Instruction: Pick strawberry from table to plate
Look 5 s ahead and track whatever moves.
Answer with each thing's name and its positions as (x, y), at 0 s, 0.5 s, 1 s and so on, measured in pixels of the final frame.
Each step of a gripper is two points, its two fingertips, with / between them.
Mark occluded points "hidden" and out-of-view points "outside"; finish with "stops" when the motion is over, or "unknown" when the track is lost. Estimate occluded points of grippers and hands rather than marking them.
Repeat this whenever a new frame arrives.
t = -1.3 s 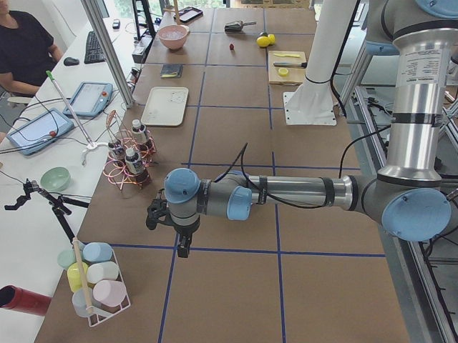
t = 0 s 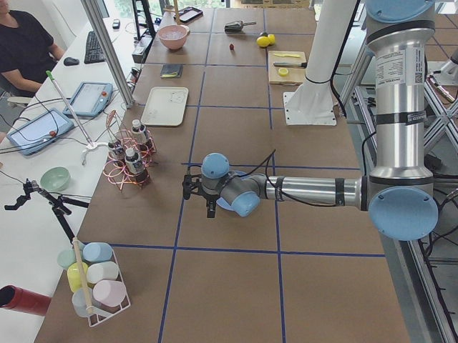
blue plate: (235, 191) (235, 191) (235, 191) (235, 191) (235, 191) (235, 189) (235, 184) (228, 165) (215, 134) (203, 104) (220, 103)
robot's left gripper: (209, 214)/(210, 193) (225, 214)/(225, 194) (226, 215)/(226, 199) (227, 215)/(227, 200) (229, 216)/(230, 202) (230, 214)/(231, 207) (233, 207)/(233, 204) (225, 190)/(225, 189) (207, 152)/(207, 151) (212, 118)/(212, 117) (230, 113)/(230, 112)
robot's right gripper: (223, 1)/outside (223, 2)/outside (223, 2)/outside (222, 2)/outside (222, 2)/outside (222, 2)/outside (221, 1)/outside (220, 2)/outside (219, 7)/(219, 2) (218, 21)/(219, 16) (222, 30)/(223, 24)

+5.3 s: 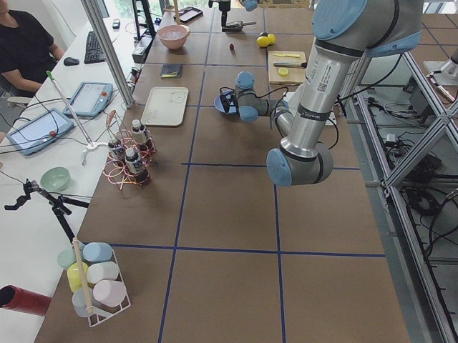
red strawberry: (231, 46) (231, 46) (231, 46) (231, 46) (231, 46) hidden hidden hidden (228, 77) (233, 97) (234, 104)
robot's left gripper: (238, 114)/(238, 113) (238, 117)/(235, 108) (230, 111)/(226, 95) (228, 110)/(224, 95) (226, 110)/(222, 94) (225, 109)/(221, 93) (209, 109)/(206, 93) (198, 127)/(199, 111) (187, 156)/(194, 141) (179, 185)/(190, 170) (181, 190)/(192, 175)
robot's right gripper: (223, 31)/(224, 25) (224, 34)/(225, 28) (226, 40)/(226, 34) (230, 48)/(229, 41) (231, 49)/(230, 43) (231, 48)/(230, 46) (227, 47)/(227, 44) (222, 56)/(221, 54) (227, 79)/(227, 76) (231, 98)/(231, 95) (233, 106)/(232, 102)

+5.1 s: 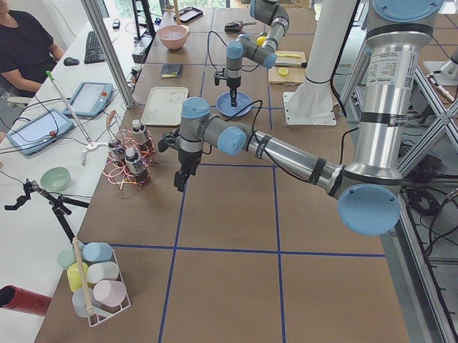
robot's left gripper: (181, 190)/(192, 176) (181, 191)/(192, 176) (180, 193)/(192, 178) (176, 206)/(189, 189) (177, 227)/(191, 208) (192, 243)/(202, 220) (199, 248)/(207, 223) stops
robot's right gripper: (232, 106)/(232, 102) (232, 107)/(232, 101) (227, 93)/(227, 83) (225, 54)/(223, 46) (223, 25)/(219, 18) (228, 9)/(226, 3) (228, 6)/(226, 1) stops

